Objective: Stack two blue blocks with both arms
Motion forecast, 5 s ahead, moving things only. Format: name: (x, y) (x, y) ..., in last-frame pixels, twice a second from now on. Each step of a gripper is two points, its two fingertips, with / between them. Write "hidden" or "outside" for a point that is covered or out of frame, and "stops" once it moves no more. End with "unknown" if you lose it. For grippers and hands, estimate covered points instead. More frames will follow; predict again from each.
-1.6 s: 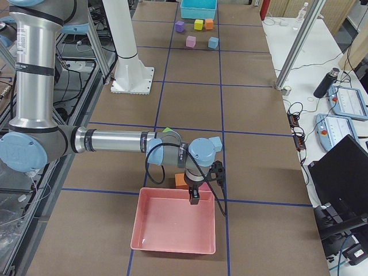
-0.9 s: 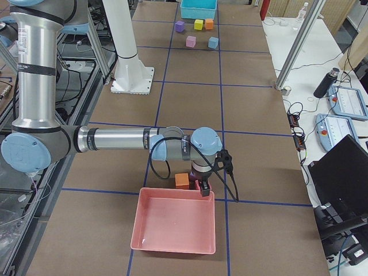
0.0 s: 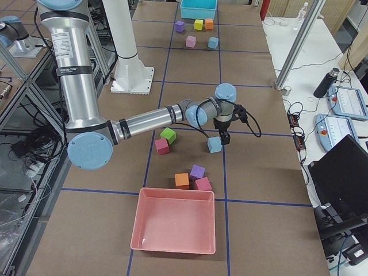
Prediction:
light blue block: (214, 144) (214, 144) (214, 144) (215, 140) (219, 126) (222, 111) (215, 88) (205, 79) (198, 77) stops
robot's right gripper: (217, 129)/(223, 144) (216, 133)/(222, 146) (215, 134)/(220, 147) (212, 138)/(217, 150) (213, 139)/(216, 147) (221, 116)/(224, 124) (215, 84)/(215, 91) (202, 73)/(201, 79) (198, 76)/(197, 81) stops

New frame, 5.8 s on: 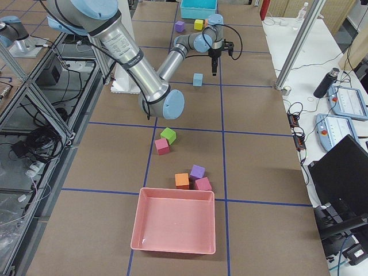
light blue block: hidden (213, 43) (213, 43) (213, 43) (213, 43) (213, 43) (213, 43) (213, 43) (214, 43) (212, 46) (206, 55)
robot's left gripper: outside outside outside (222, 12)/(217, 15) (217, 29)/(212, 33) (216, 33)/(213, 38) (216, 36)/(213, 42) (215, 39)/(212, 45) (215, 43)/(212, 46) (217, 42)/(215, 46) (210, 52)/(209, 56)
robot's right gripper: (215, 66)/(215, 76) (229, 84)/(231, 96) (229, 119)/(235, 134) (207, 161)/(213, 179) (191, 179)/(196, 199) (190, 181)/(194, 201) (190, 182)/(194, 202) (190, 183)/(194, 203) (190, 183)/(194, 203) (189, 184)/(192, 205) (188, 187)/(191, 207)

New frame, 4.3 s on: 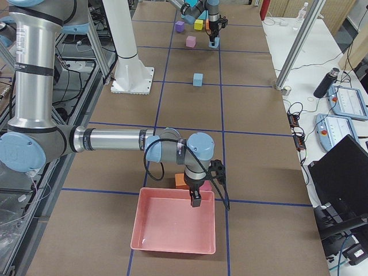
light blue block: (214, 43) (208, 52) (202, 61) (198, 68) (198, 70) (198, 71) stops
robot's left gripper: (216, 42)/(213, 45) (214, 47)/(213, 51) (202, 59)/(202, 63) (199, 68)/(198, 74) (199, 70)/(198, 75) (199, 71)/(198, 76) (199, 71)/(199, 76) (201, 72)/(200, 77) (202, 72)/(201, 76) (202, 69)/(200, 77) (204, 60)/(203, 67)

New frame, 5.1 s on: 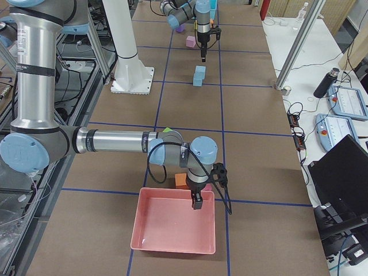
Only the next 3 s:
robot's left gripper: (205, 55)/(204, 62) (217, 29)/(214, 36) (222, 5)/(217, 10) outside/(211, 4) outside stops

